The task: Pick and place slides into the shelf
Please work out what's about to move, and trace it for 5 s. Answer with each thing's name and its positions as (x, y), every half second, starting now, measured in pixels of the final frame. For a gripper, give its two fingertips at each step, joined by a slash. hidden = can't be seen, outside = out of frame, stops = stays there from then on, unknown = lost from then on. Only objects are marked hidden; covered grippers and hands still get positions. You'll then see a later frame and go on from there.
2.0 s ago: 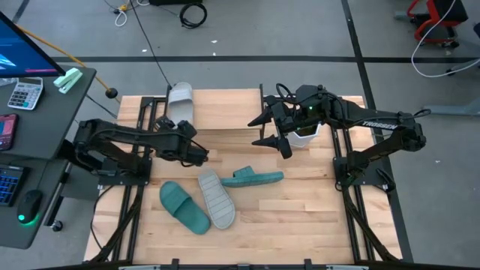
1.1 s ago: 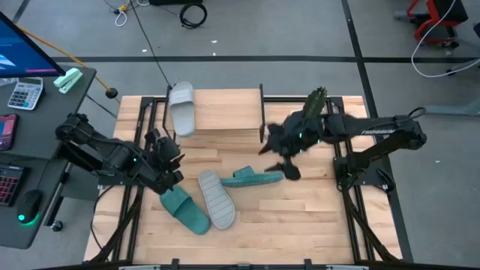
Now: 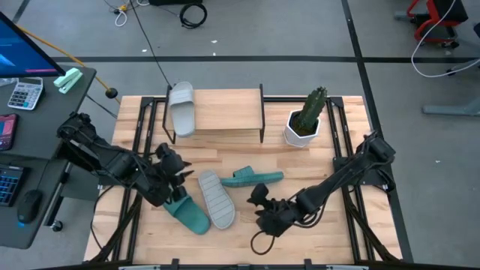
light grey slide sandal: (217, 199) (217, 199) (217, 199) (216, 199) (212, 200) (219, 196) (229, 188) (234, 177) (234, 165) (228, 165) (227, 166)
teal slide sandal: (251, 178) (251, 178) (251, 178) (251, 178) (251, 178) (256, 176) (256, 186) (251, 200) stops
robot's left gripper: (192, 165)/(195, 172) (206, 179)/(207, 186) (206, 178)/(207, 185) (207, 178)/(208, 184) (207, 178)/(208, 184) (205, 177)/(206, 182) (194, 171)/(195, 174) (194, 172)/(195, 175) (198, 177)/(199, 185) (201, 169)/(205, 183) (204, 168)/(207, 182)
robot's right gripper: (255, 212)/(247, 201) (246, 222)/(237, 215) (238, 219)/(229, 213) (229, 216)/(222, 210) (218, 216)/(217, 215) (222, 209)/(221, 207) (236, 187)/(236, 185) (249, 169)/(249, 166) (253, 148)/(253, 146) (242, 152)/(242, 150) (239, 152)/(239, 150)

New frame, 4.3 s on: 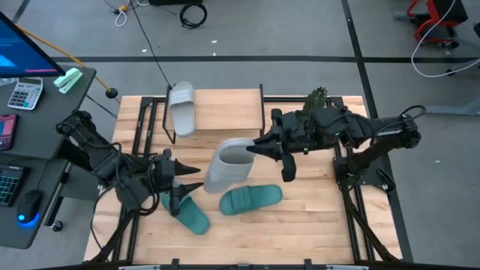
light grey slide sandal: (229, 165) (228, 166) (227, 167) (226, 168) (223, 164) (221, 162) (218, 160) (217, 157) (217, 154) (217, 151) (216, 143)
robot's left gripper: (200, 171)/(203, 184) (204, 168)/(207, 182) (204, 168)/(207, 181) (204, 167)/(207, 182) (203, 167)/(207, 183) (203, 167)/(207, 183) (203, 164)/(208, 179) (205, 166)/(207, 171) (206, 164)/(207, 167) stops
robot's right gripper: (246, 149)/(246, 147) (239, 153)/(239, 151) (239, 152)/(239, 151) (239, 152)/(239, 150) (238, 149)/(238, 147) (238, 146)/(238, 145) (235, 144)/(234, 142) (234, 143)/(233, 139) (236, 151)/(233, 137) (235, 150)/(233, 127) (241, 116)/(248, 96)

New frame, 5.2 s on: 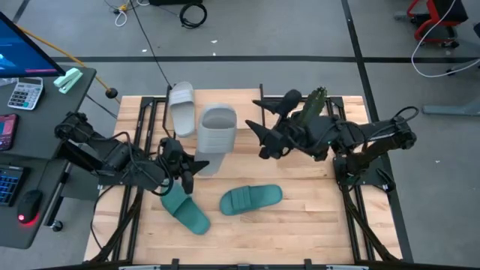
light grey slide sandal: (215, 140) (204, 110) (213, 90) (215, 95) (205, 104) (205, 106) (205, 102) (208, 104) (210, 106) stops
robot's left gripper: (207, 159)/(209, 161) (200, 133)/(202, 133) (208, 116)/(210, 116) (216, 123)/(218, 122) (206, 127)/(208, 127) stops
robot's right gripper: (246, 121)/(253, 102) (250, 141)/(256, 122) (249, 147)/(255, 129) (250, 152)/(255, 134) (251, 152)/(255, 134) (248, 152)/(253, 135) (237, 166)/(239, 149) stops

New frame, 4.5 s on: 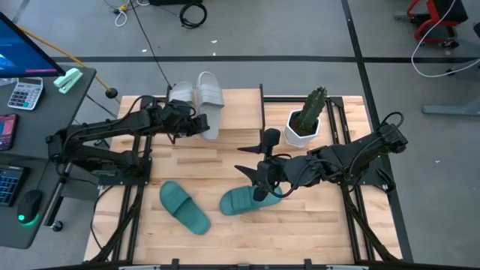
robot's left gripper: (208, 128)/(210, 127) (206, 129)/(209, 128) (206, 125)/(210, 124) (204, 123)/(208, 123) (203, 121)/(206, 120) (201, 120)/(204, 119) (201, 120)/(206, 119) (199, 120)/(206, 119) (197, 122)/(205, 122) (199, 122)/(205, 122) (211, 144)/(215, 146)

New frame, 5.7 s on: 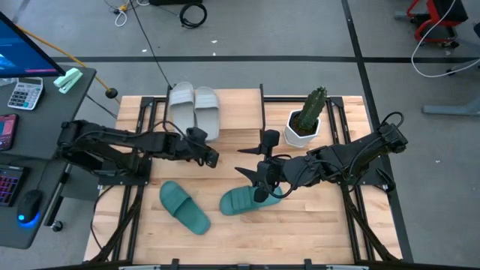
robot's left gripper: (215, 151)/(216, 152) (212, 144)/(212, 144) (209, 140)/(210, 140) (208, 137)/(208, 137) (208, 137)/(208, 138) (207, 139)/(208, 139) (198, 173)/(198, 173) (189, 187)/(190, 188) stops
robot's right gripper: (236, 168)/(238, 151) (236, 168)/(238, 151) (236, 168)/(238, 151) (236, 168)/(238, 151) (236, 168)/(238, 151) (238, 172)/(240, 155) (258, 191)/(258, 176) (257, 199)/(262, 188) (254, 202)/(261, 195) (253, 199)/(261, 194) (249, 196)/(256, 192)

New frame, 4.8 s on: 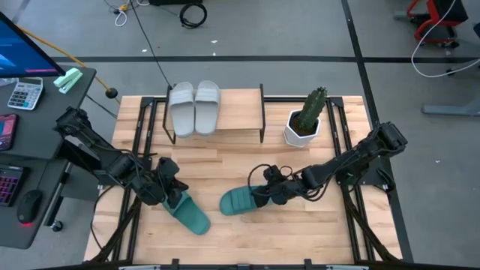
teal slide sandal: (251, 200) (251, 200) (247, 200) (244, 201) (240, 200) (242, 190) (251, 189) (235, 183) (231, 182) (232, 174) (232, 167)
robot's left gripper: (188, 188)/(189, 189) (189, 187)/(189, 188) (189, 187)/(189, 187) (188, 186)/(188, 187) (188, 187)/(188, 188) (191, 191)/(193, 193) (203, 189)/(204, 191) (210, 190)/(211, 191) (216, 184)/(217, 186) (215, 184)/(218, 187) (213, 181)/(218, 184)
robot's right gripper: (251, 194)/(258, 191) (242, 204)/(249, 200) (236, 207)/(240, 204) (237, 206)/(238, 206) (239, 207)/(239, 207) (247, 199)/(247, 199) (259, 202)/(259, 201) (247, 196)/(247, 196) (244, 195)/(244, 194) (242, 176)/(242, 176) (241, 177)/(241, 177)

